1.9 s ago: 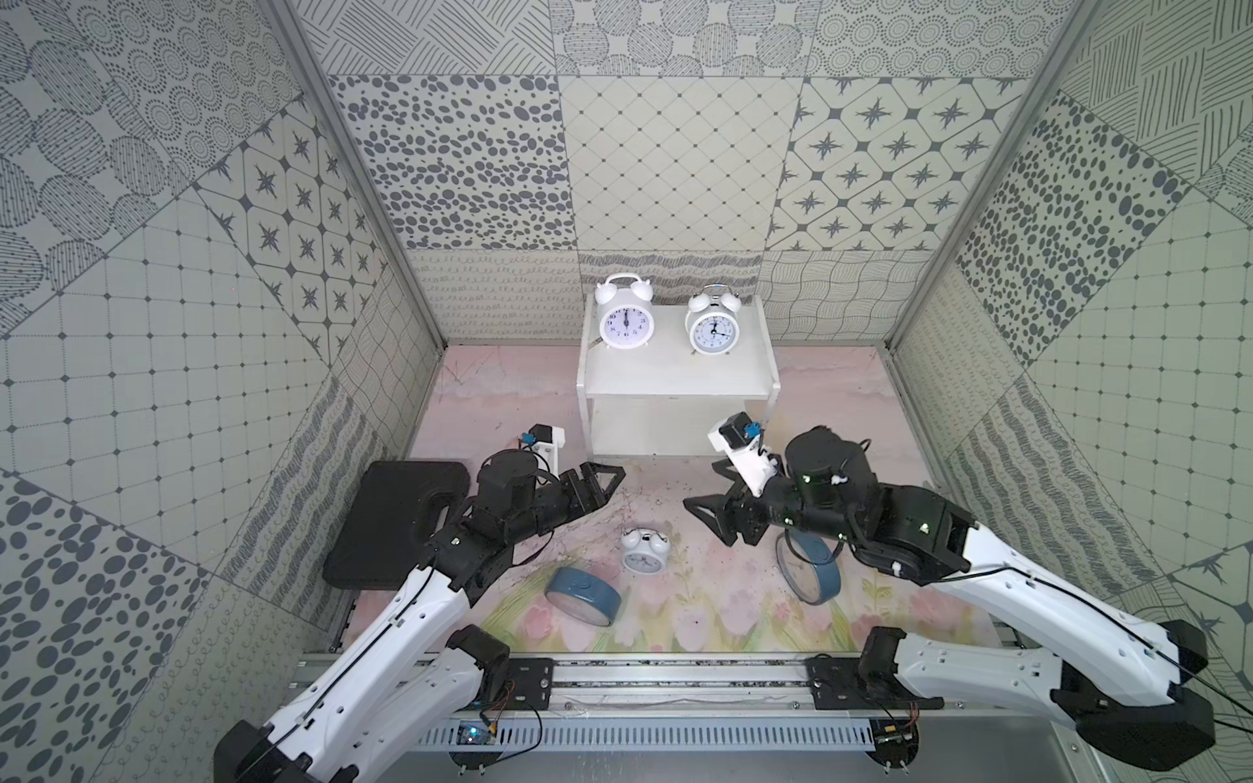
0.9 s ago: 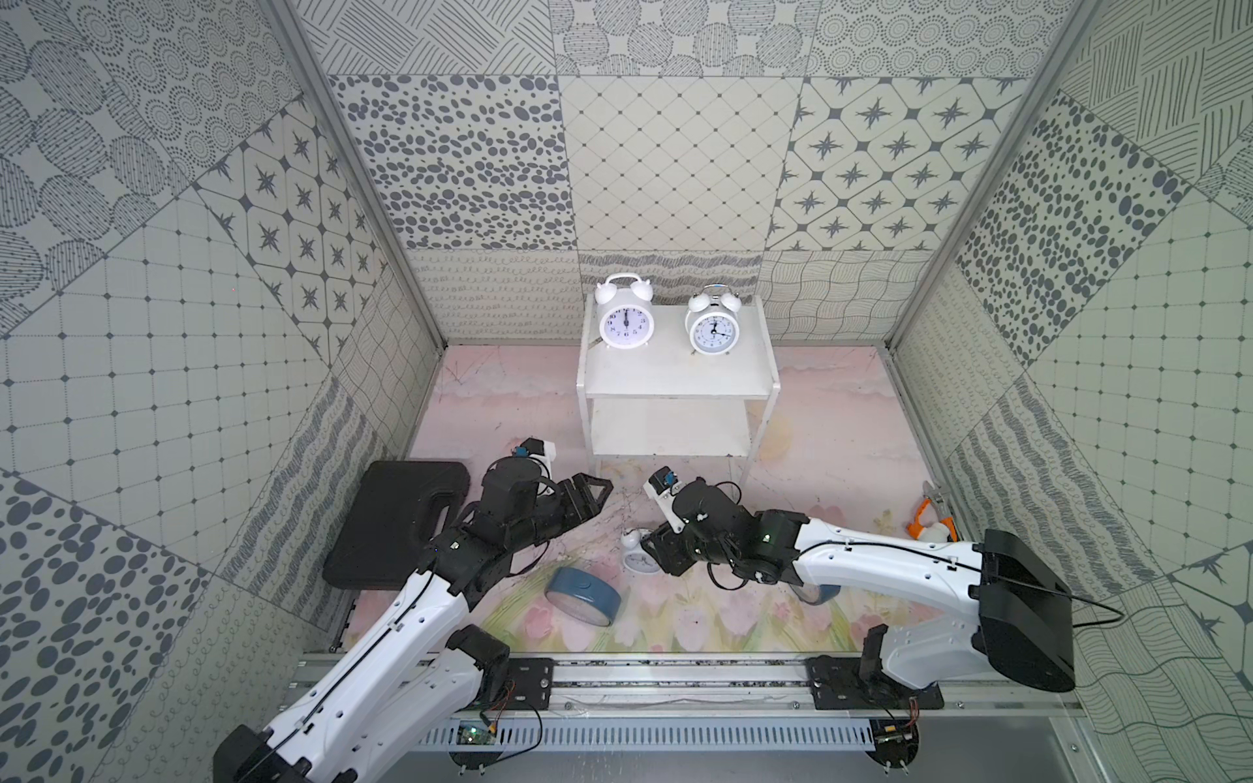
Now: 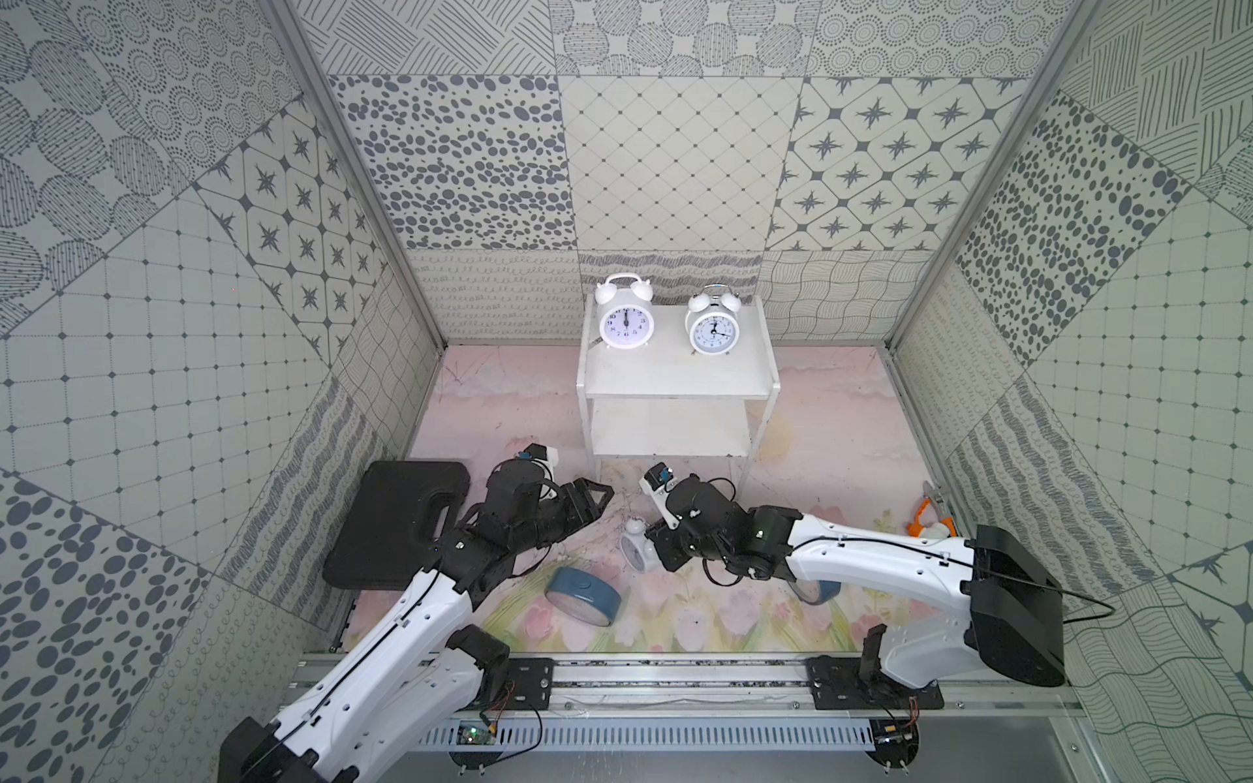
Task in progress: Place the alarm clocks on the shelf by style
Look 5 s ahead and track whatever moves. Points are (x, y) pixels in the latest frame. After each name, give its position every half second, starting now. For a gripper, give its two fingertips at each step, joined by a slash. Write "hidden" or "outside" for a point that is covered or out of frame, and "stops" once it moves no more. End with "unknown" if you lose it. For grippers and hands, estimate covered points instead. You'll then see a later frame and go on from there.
white twin-bell alarm clock: (642, 546) (654, 548) (673, 539) (691, 530) (682, 533) (681, 527) (684, 523) (687, 526) (685, 514) (683, 497) (683, 487)
robot's left gripper: (588, 506)/(612, 491) (591, 506)/(615, 490) (611, 497)/(631, 483) (651, 493)/(662, 489) (675, 497)/(679, 500) (689, 491)/(679, 495) (685, 497)/(678, 500) (679, 507)/(678, 510) (677, 501)/(678, 503) (671, 481)/(673, 480) (670, 472)/(670, 471)
robot's right gripper: (647, 533)/(652, 531) (660, 537)/(663, 535) (699, 534)/(701, 532) (715, 521)/(715, 521) (713, 521)/(713, 520) (720, 500)/(719, 500) (721, 486)/(721, 486) (722, 489)/(722, 488) (737, 485)/(742, 473) (709, 513)/(720, 500) (691, 504)/(701, 498)

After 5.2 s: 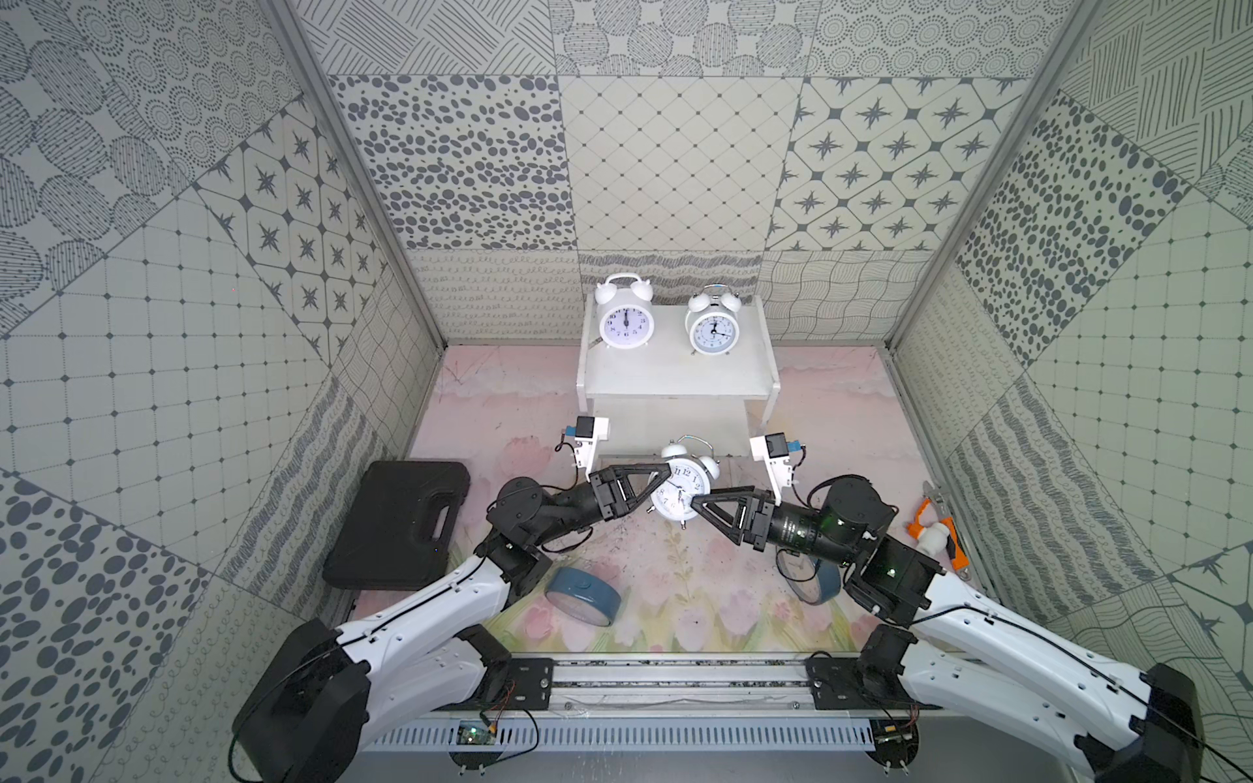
white twin-bell alarm clock: (683, 485) (683, 487) (690, 487) (686, 494) (688, 499) (690, 503) (692, 508) (694, 511) (708, 494) (699, 420) (648, 359)
robot's left gripper: (669, 472)/(669, 471) (669, 472)/(668, 472) (666, 482)/(667, 487) (670, 495)/(672, 497) (668, 500)/(671, 503) (671, 502)/(673, 505) (674, 507)/(677, 511) (675, 507)/(677, 512) (655, 493)/(667, 502) (601, 499)/(627, 491) (590, 504)/(619, 492)
robot's right gripper: (692, 503)/(698, 497) (692, 508)/(697, 503) (706, 500)/(710, 493) (703, 503)/(707, 497) (705, 505)/(711, 493) (714, 519)/(716, 504) (710, 518)/(712, 507) (711, 516)/(713, 508) (723, 509)/(730, 498) (731, 431)/(739, 410) (660, 364)/(672, 343)

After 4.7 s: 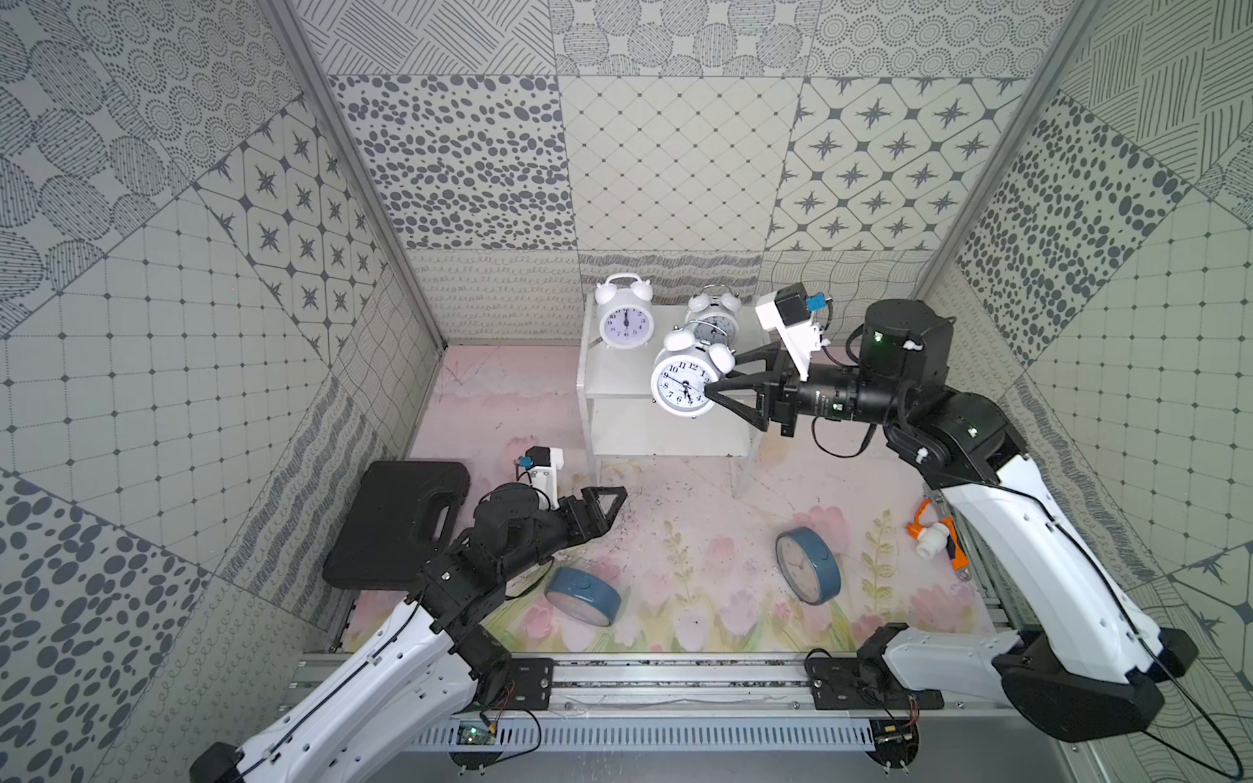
white twin-bell alarm clock: (687, 378) (623, 346) stops
robot's right gripper: (705, 390)/(715, 370) (637, 357)/(649, 335) (628, 361)/(639, 339) (630, 366)/(641, 344) (630, 365)/(641, 343) (626, 365)/(640, 340) (624, 373)/(644, 338) (637, 361)/(661, 327) (652, 356)/(681, 322) (711, 465)/(745, 434) (686, 576)/(732, 548)

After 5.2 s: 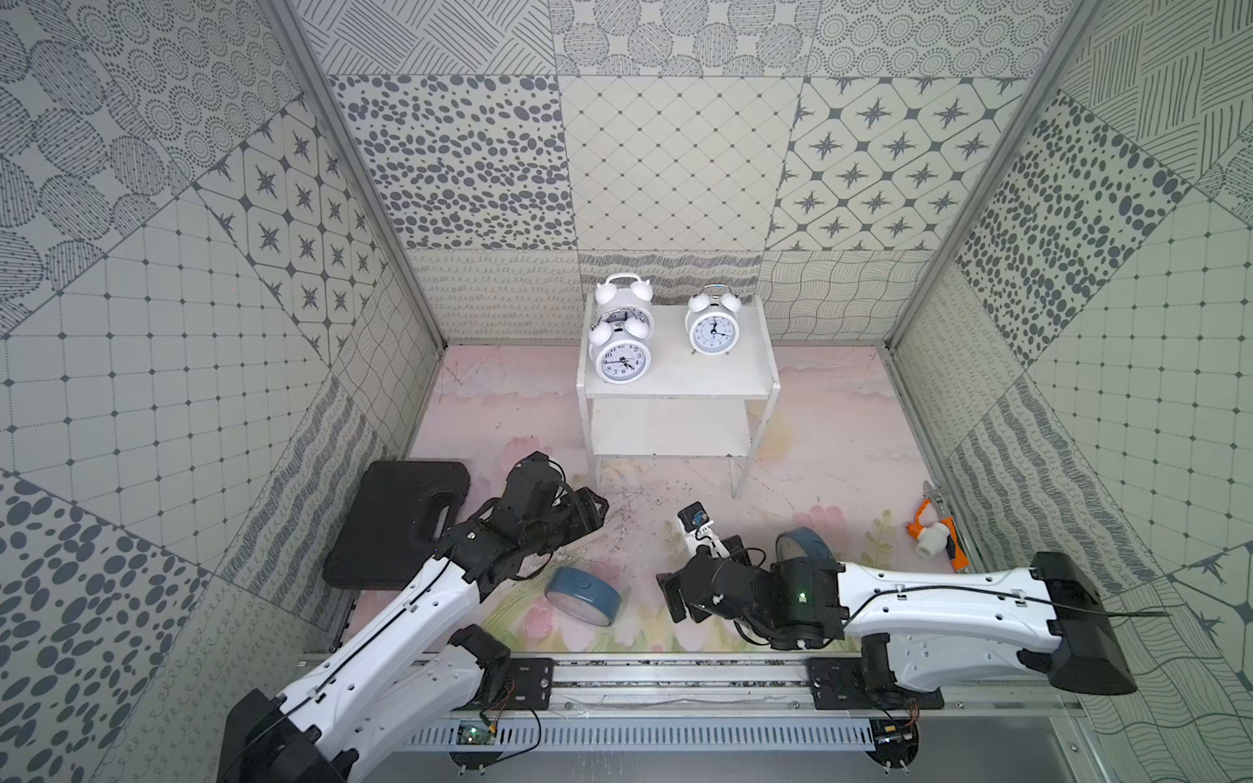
blue round alarm clock: (583, 595) (583, 595) (583, 595) (583, 595) (582, 595) (598, 588) (662, 555) (681, 549) (674, 554) (670, 550) (666, 539)
robot's left gripper: (577, 521)/(607, 505) (545, 543)/(576, 521) (542, 549)/(572, 525) (543, 551)/(573, 527) (544, 553)/(574, 529) (546, 552)/(575, 528) (571, 534)/(594, 513) (620, 523)/(637, 508) (648, 515)/(652, 509) (657, 519)/(654, 517) (658, 519)/(656, 519)
robot's right gripper: (660, 577)/(708, 549) (632, 595)/(669, 566) (598, 615)/(635, 573) (591, 620)/(616, 587) (593, 613)/(610, 591) (607, 611)/(624, 589) (682, 573)/(697, 558) (712, 562)/(723, 553) (708, 555)/(713, 549) stops

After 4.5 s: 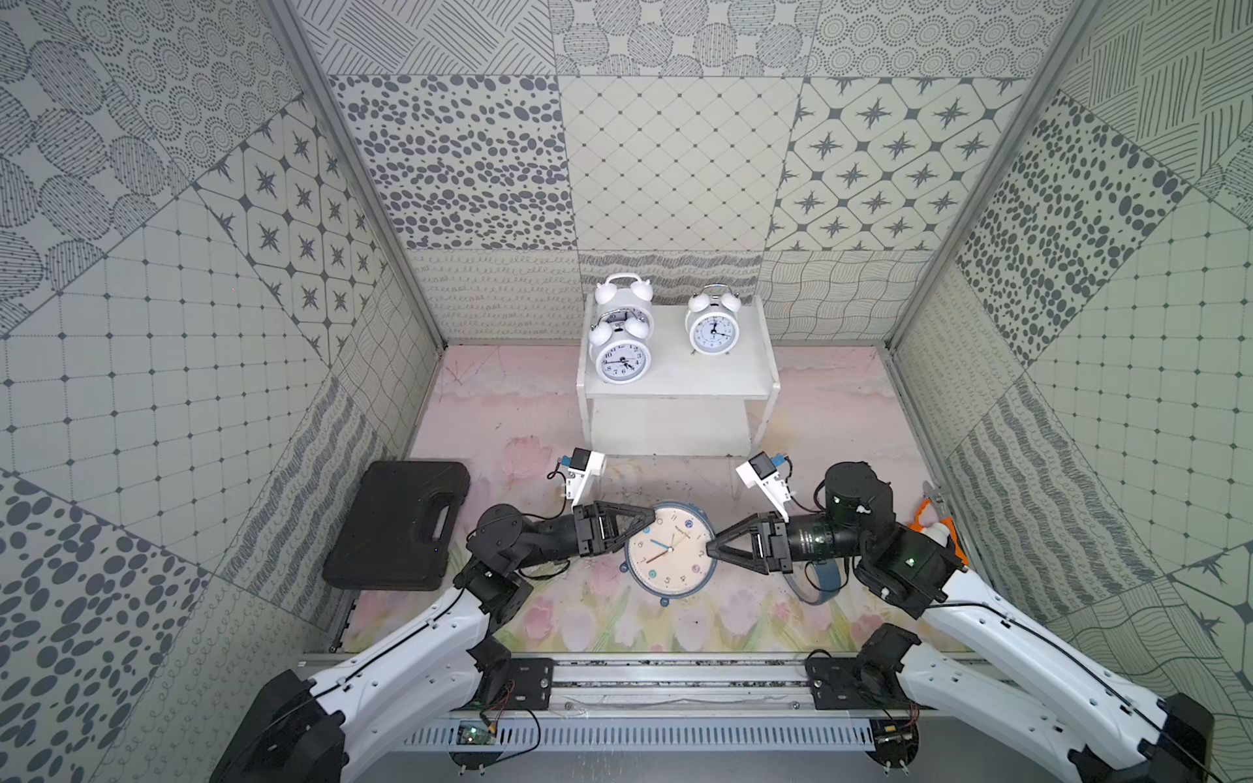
blue round alarm clock: (670, 550) (666, 539) (663, 529) (660, 520) (658, 512) (656, 508) (658, 522) (668, 518) (670, 523) (674, 526) (675, 534)
robot's left gripper: (657, 519)/(654, 517) (658, 519)/(656, 519) (648, 510)/(648, 507) (637, 492)/(636, 488) (634, 488)/(632, 484) (634, 488)/(631, 484) (635, 494)/(630, 488) (649, 500)/(645, 497) (649, 506)/(647, 506) (654, 505)/(653, 505) (659, 509)/(658, 511)
robot's right gripper: (708, 549)/(710, 544) (708, 549)/(709, 544) (702, 543)/(713, 534) (696, 541)/(707, 536) (685, 533)/(692, 529) (680, 529)/(684, 525) (684, 534)/(688, 531) (703, 524)/(706, 519) (704, 529)/(707, 524) (709, 540)/(715, 526) (710, 543)/(714, 530)

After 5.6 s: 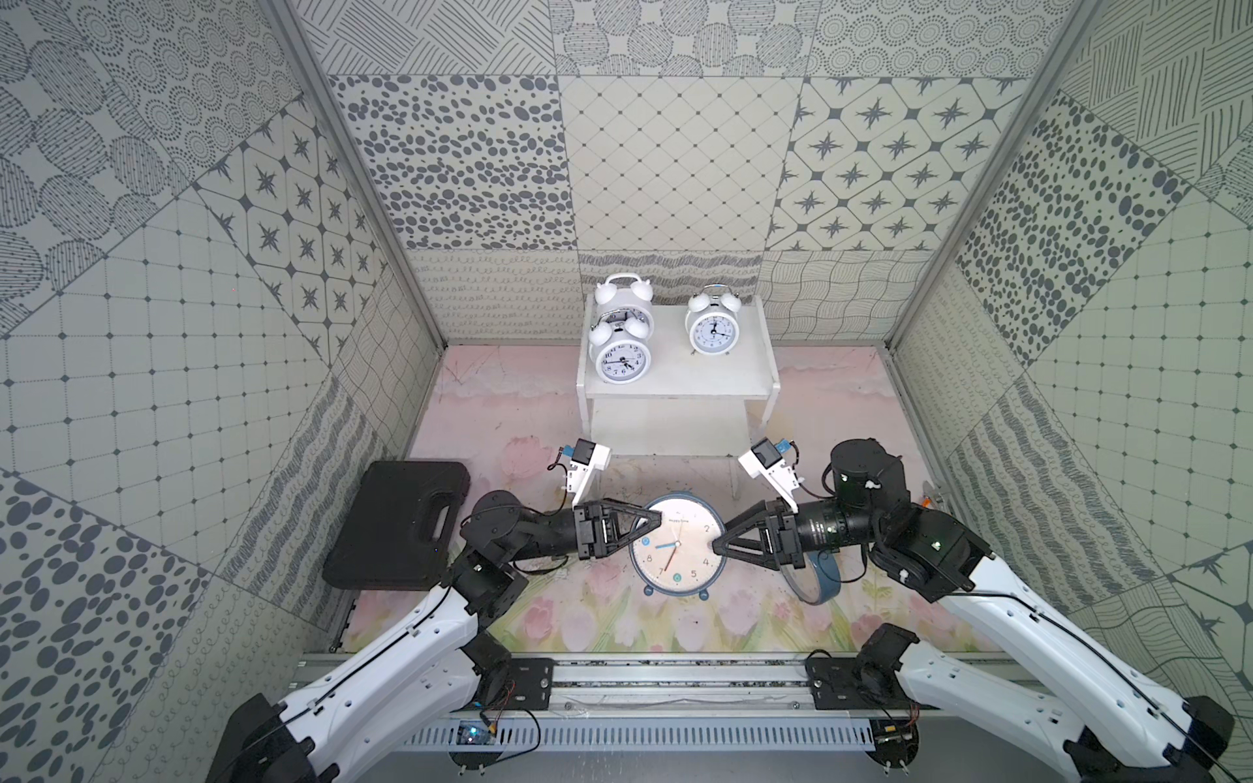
blue round alarm clock: (677, 544) (687, 536) (697, 528) (683, 508) (664, 485) (651, 462) (644, 447) (636, 438) (629, 429) stops
robot's left gripper: (661, 517)/(659, 520) (660, 515)/(659, 520) (638, 503)/(646, 504) (570, 521)/(589, 503) (554, 541)/(580, 519) (556, 547)/(581, 526) (560, 550)/(584, 530) stops
robot's right gripper: (713, 549)/(715, 539) (712, 547)/(715, 537) (725, 537)/(730, 525) (733, 513)/(743, 500) (686, 507)/(701, 490) (664, 483)/(683, 466) (657, 470)/(676, 454) (641, 458)/(660, 444) (636, 446)/(656, 432) (629, 442)/(649, 429) (627, 440)/(647, 427)

